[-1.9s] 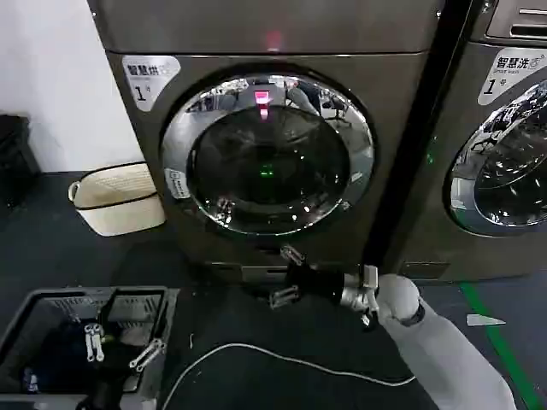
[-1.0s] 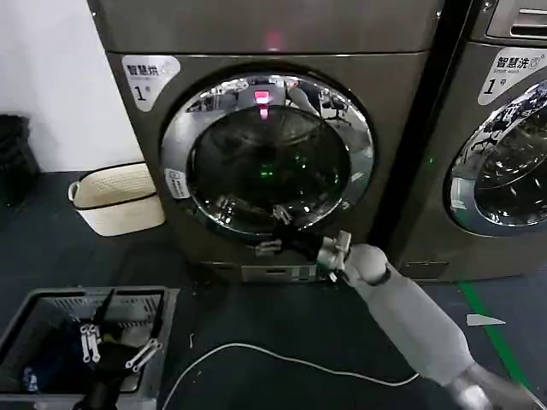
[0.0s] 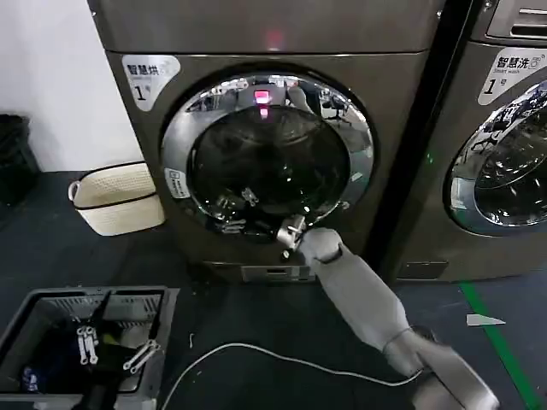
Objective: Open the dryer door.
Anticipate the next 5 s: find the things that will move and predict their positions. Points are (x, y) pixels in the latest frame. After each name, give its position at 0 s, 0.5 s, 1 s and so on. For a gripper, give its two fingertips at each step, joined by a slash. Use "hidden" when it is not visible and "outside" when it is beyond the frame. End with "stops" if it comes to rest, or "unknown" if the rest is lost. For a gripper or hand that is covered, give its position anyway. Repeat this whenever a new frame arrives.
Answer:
round chrome and glass dryer door: (268, 155) (269, 152) (268, 151) (268, 154) (266, 160) (265, 174) (269, 193) (277, 209) (288, 220) (300, 229) (312, 235)
left gripper: (110, 290)/(162, 295) (108, 291)/(162, 297) (106, 293)/(160, 300) (108, 296)/(160, 302) (107, 297)/(157, 303) (97, 291)/(149, 300) (86, 276)/(139, 285) (90, 255)/(140, 265) (108, 227)/(152, 244) (153, 218)/(192, 241) (219, 224)/(249, 254)
right gripper: (220, 189)/(199, 218) (213, 184)/(191, 211) (204, 184)/(183, 209) (195, 188)/(174, 216) (187, 196)/(171, 231) (189, 221)/(181, 267) (206, 255)/(207, 307) (226, 277)/(238, 332) (249, 301)/(264, 353) (302, 280)/(316, 334) outside

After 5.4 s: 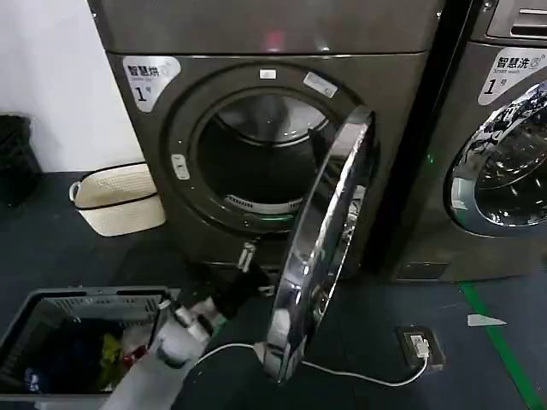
round chrome and glass dryer door: (321, 240) (403, 249) (470, 238) (481, 210) (478, 197) stops
left gripper: (278, 231)/(300, 266) (331, 222)/(352, 261) (391, 208)/(410, 253) (410, 207)/(425, 246) (417, 208)/(430, 247) (355, 209)/(361, 241) (282, 210)/(280, 234) (199, 219)/(186, 239) (123, 256)/(102, 281) (93, 290)/(69, 321) (89, 295)/(65, 324)

